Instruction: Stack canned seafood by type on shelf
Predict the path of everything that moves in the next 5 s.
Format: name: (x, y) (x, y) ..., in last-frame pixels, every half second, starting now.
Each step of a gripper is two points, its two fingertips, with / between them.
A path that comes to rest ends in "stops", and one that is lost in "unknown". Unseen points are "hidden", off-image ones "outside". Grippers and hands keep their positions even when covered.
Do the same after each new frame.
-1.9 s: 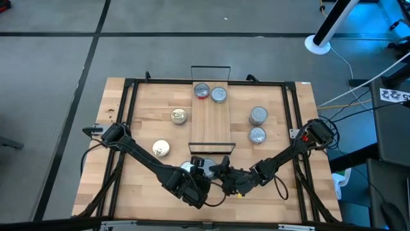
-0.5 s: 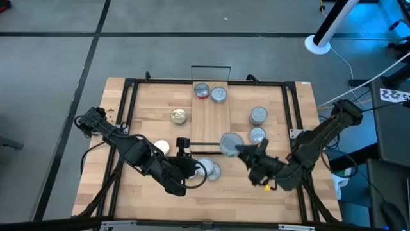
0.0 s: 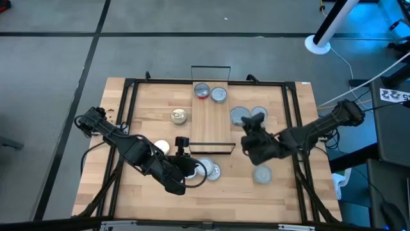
silver can: (241, 117) (230, 128) (227, 130) (224, 134) (220, 137) (221, 137) (219, 136) stops
robot's left gripper: (198, 163)/(198, 164) (198, 163)/(198, 164) (198, 163)/(198, 164) (198, 163)/(198, 164) (198, 163)/(198, 164) (198, 163)/(198, 164) (198, 163)/(198, 164) (198, 163)/(198, 164) (201, 165)/(201, 167) (203, 174)/(203, 178) (205, 178)/(204, 185)
robot's right gripper: (242, 123)/(242, 118) (233, 132)/(232, 127) (230, 136)/(229, 131) (227, 142)/(226, 137) (224, 142)/(223, 138) (226, 143)/(224, 136) (226, 141)/(223, 132) (228, 140)/(225, 131) (235, 133)/(233, 124) (242, 137)/(243, 126) (248, 179)/(242, 166)

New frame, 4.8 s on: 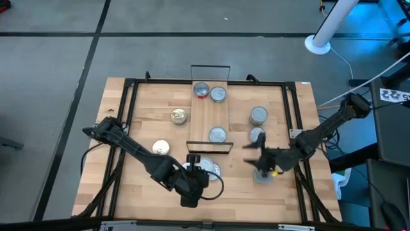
silver can: (205, 167) (205, 167) (205, 167) (205, 166) (206, 167) (208, 168) (210, 169) (214, 171) (217, 172) stops
robot's left gripper: (204, 177)/(204, 183) (205, 179)/(203, 185) (202, 172)/(201, 178) (200, 170)/(199, 175) (200, 171)/(200, 172) (201, 173)/(201, 173) (208, 177)/(208, 177) (212, 179)/(212, 179) (216, 179)/(216, 179) stops
robot's right gripper: (244, 161)/(242, 149) (249, 190)/(241, 178) (237, 188)/(232, 176) (228, 183)/(224, 172) (223, 175)/(220, 163) (222, 175)/(219, 164) (223, 177)/(219, 167) (226, 181)/(221, 172) (226, 181)/(222, 173) (221, 177)/(218, 170) (221, 175)/(219, 171)

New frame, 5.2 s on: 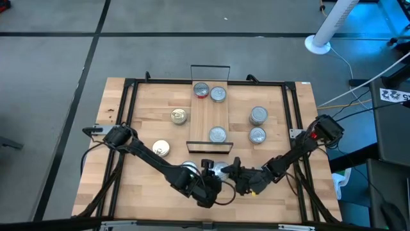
silver can: (220, 171) (228, 157) (237, 143) (245, 129) (236, 131) (228, 133) (221, 135) (220, 134) stops
robot's left gripper: (218, 178)/(217, 183) (218, 175)/(217, 182) (217, 171)/(217, 178) (217, 156)/(217, 163) (214, 146)/(214, 153) (214, 140)/(214, 146) stops
robot's right gripper: (222, 174)/(221, 170) (231, 168)/(232, 164) (240, 155)/(242, 152) (245, 132)/(246, 128) (238, 126)/(237, 121) (230, 135)/(228, 130) (223, 136)/(221, 131) (223, 136)/(220, 131) stops

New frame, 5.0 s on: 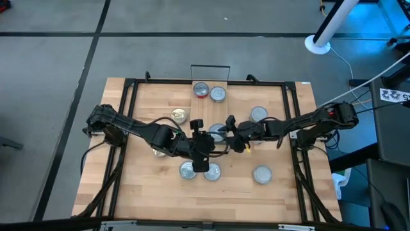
robot's left gripper: (214, 140)/(215, 146) (214, 140)/(215, 146) (214, 140)/(214, 146) (214, 141)/(214, 148) (214, 155)/(214, 161) (211, 172)/(210, 178) (211, 179)/(210, 185) (210, 178)/(208, 183) (207, 178)/(207, 180) (207, 178)/(207, 178) (211, 179)/(210, 179)
robot's right gripper: (222, 138)/(218, 130) (222, 137)/(218, 129) (225, 133)/(222, 125) (236, 124)/(234, 115) (243, 125)/(244, 114) (246, 160)/(242, 148) (243, 180)/(237, 169) (238, 183)/(232, 173) (236, 184)/(230, 174) (234, 184)/(228, 174) (230, 179)/(224, 171)

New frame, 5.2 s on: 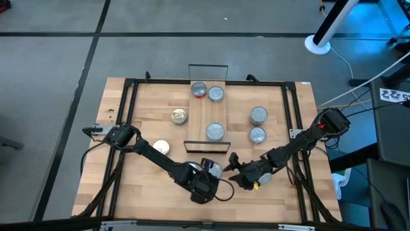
silver pull-tab can: (214, 171) (217, 170) (219, 169) (222, 169) (223, 168) (224, 168) (223, 169) (223, 169) (222, 168) (221, 168) (217, 131)
robot's left gripper: (212, 179)/(212, 180) (216, 178)/(216, 178) (219, 177)/(219, 177) (223, 177)/(223, 177) (223, 176)/(223, 176) (223, 174)/(224, 178) (223, 170)/(224, 182) (223, 169)/(223, 181) (221, 172)/(221, 178) (218, 170)/(218, 176) (213, 129)/(214, 136)
robot's right gripper: (228, 179)/(223, 170) (228, 177)/(223, 169) (228, 177)/(223, 169) (228, 177)/(223, 169) (227, 174)/(223, 168) (226, 174)/(224, 169) (227, 177)/(225, 171) (225, 178)/(223, 172) (225, 177)/(223, 171) (228, 180)/(225, 167) (237, 174)/(233, 159)

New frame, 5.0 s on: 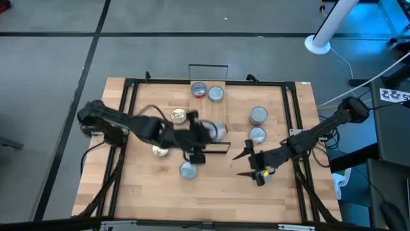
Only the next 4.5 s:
silver pull-tab can: (217, 131) (199, 83) (202, 89) (215, 93) stops
robot's left gripper: (213, 129)/(214, 136) (195, 82)/(197, 88) (194, 82)/(194, 87) (199, 85)/(198, 90) (199, 86)/(198, 91) (198, 85)/(197, 91) (199, 84)/(198, 94) (202, 88)/(200, 97) (201, 87)/(199, 96) (200, 82)/(199, 92)
robot's right gripper: (237, 174)/(233, 159) (241, 169)/(237, 154) stops

